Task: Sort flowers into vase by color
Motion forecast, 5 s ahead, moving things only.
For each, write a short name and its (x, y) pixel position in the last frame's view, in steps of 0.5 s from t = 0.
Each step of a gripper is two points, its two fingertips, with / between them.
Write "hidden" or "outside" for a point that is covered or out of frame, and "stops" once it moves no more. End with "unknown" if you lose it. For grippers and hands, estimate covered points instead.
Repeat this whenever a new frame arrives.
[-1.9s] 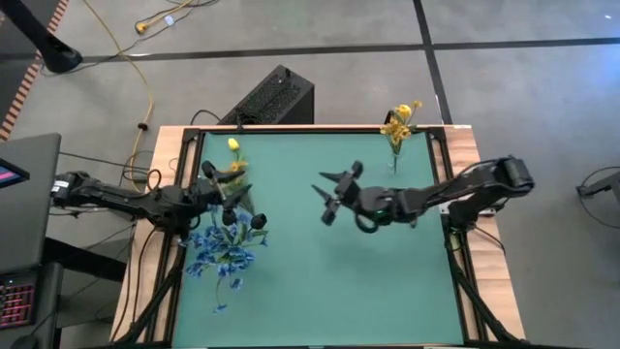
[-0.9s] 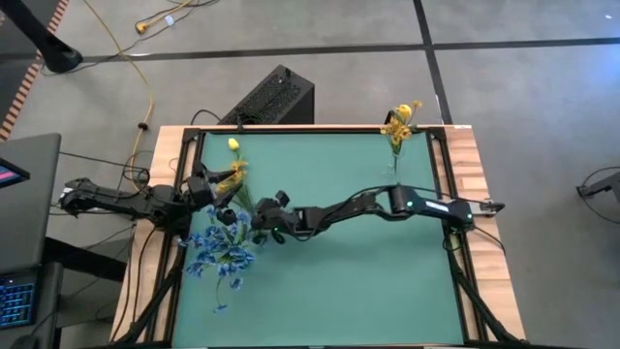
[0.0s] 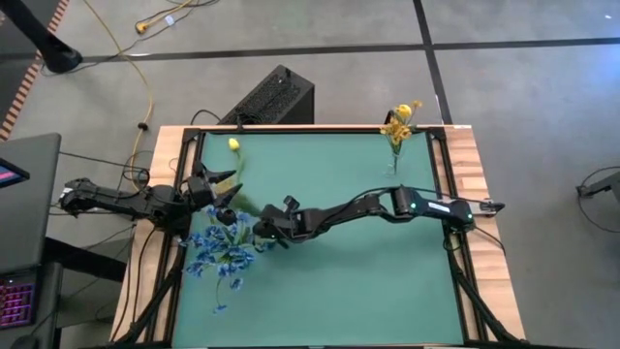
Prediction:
yellow daisy bunch: (240, 199) (281, 181) (305, 193) (329, 205) (334, 207) (332, 208) (325, 210) (326, 200) (362, 163) (400, 131) (414, 120)
robot's right gripper: (268, 221)/(268, 220) (304, 198)/(304, 197) (349, 217)/(350, 216) (358, 233)/(363, 230) (343, 225)/(356, 215) (342, 232)/(355, 220) (337, 231)/(341, 228) (333, 217)/(334, 216) (374, 184)/(375, 183) (393, 154)/(394, 153) (401, 140)/(403, 139)

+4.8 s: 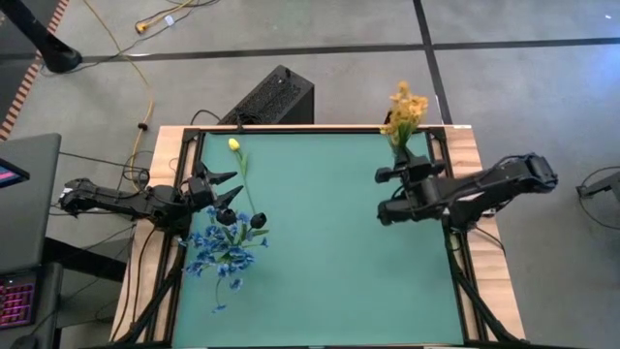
yellow daisy bunch: (406, 124) (425, 114) (434, 113) (441, 114) (442, 113) (433, 111) (421, 114) (413, 117) (407, 123) (411, 139) (411, 143)
robot's right gripper: (399, 144)/(400, 144) (410, 134)/(412, 133) (430, 127)/(431, 127) (428, 131)/(429, 131) (427, 127)/(429, 128) (419, 126)/(420, 127) (409, 131)/(410, 131) (405, 134)/(408, 135) (401, 139)/(405, 139) (393, 147)/(411, 143) (390, 168)/(406, 157)

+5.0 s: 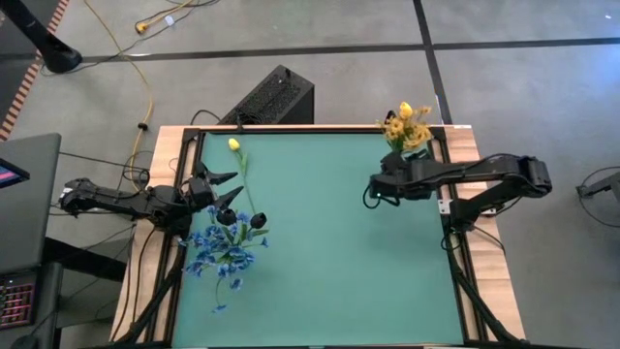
yellow tulip: (243, 174) (243, 174) (243, 174) (243, 174) (243, 174) (243, 174) (243, 174) (243, 174) (252, 179) (299, 187) (359, 208)
robot's right gripper: (390, 168)/(406, 157) (397, 202)/(411, 190) (388, 221)/(403, 211) (340, 238)/(349, 224) (286, 227)/(293, 210) (253, 206)/(264, 193) (242, 202)/(253, 190) (255, 202)/(265, 192) (272, 198)/(273, 197) (318, 197)/(318, 197) (374, 232)/(375, 231)

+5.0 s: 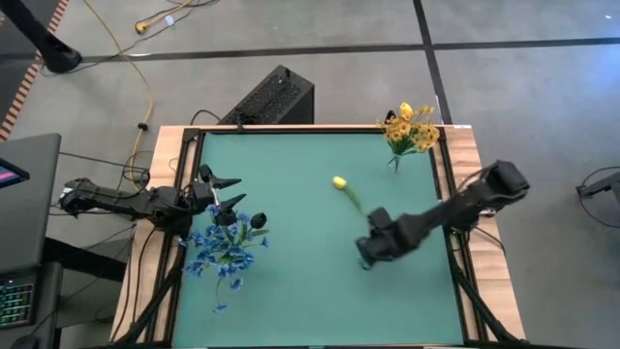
yellow tulip: (359, 208) (370, 227) (370, 227) (369, 227) (364, 222) (357, 203) (350, 184) (349, 166) (372, 169) (374, 176) (377, 152)
robot's right gripper: (374, 232)/(375, 231) (389, 253)/(393, 250) (371, 239)/(383, 233) (370, 244)/(379, 237) (364, 230)/(365, 229) (378, 182)/(378, 182) (387, 150)/(388, 150) (343, 170)/(343, 170) (363, 165)/(363, 165) (373, 171)/(373, 171) (378, 144)/(378, 144)

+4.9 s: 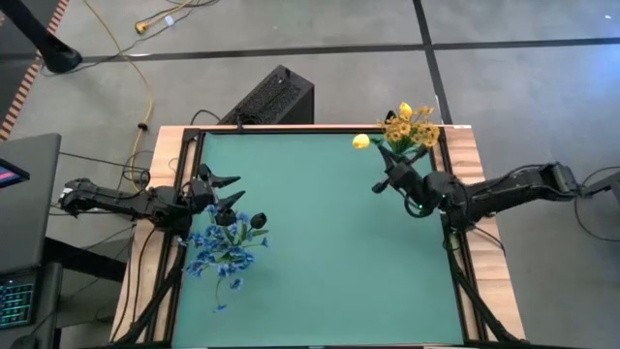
yellow tulip: (378, 153) (376, 148) (381, 140) (392, 133) (395, 134) (395, 136) (396, 139) (395, 141) (393, 142) stops
robot's right gripper: (379, 146)/(379, 146) (378, 143)/(378, 143) (386, 138)/(386, 138) (395, 137)/(395, 137) (398, 140)/(398, 140) (399, 143)/(400, 143) (398, 144)/(400, 143) (390, 146)/(398, 142) (383, 158)/(395, 149) (381, 163)/(392, 152) (379, 203)/(386, 191)

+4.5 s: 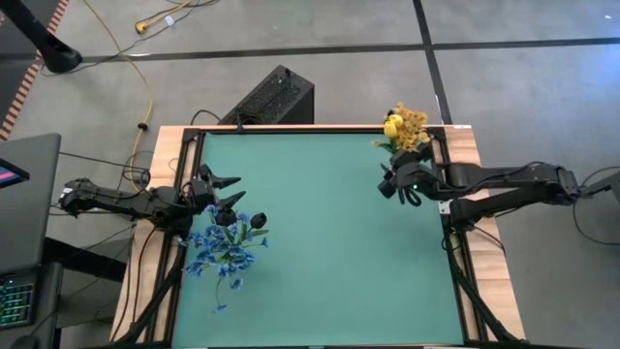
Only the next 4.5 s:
robot's left gripper: (241, 180)/(245, 192) (241, 179)/(245, 191) (242, 184)/(246, 195) (239, 188)/(241, 199) (240, 188)/(241, 199) (241, 191)/(243, 201) stops
robot's right gripper: (381, 163)/(392, 152) (379, 203)/(386, 191) (369, 213)/(371, 203) (377, 208)/(377, 208) (384, 213)/(384, 212) (383, 211)/(383, 210) stops

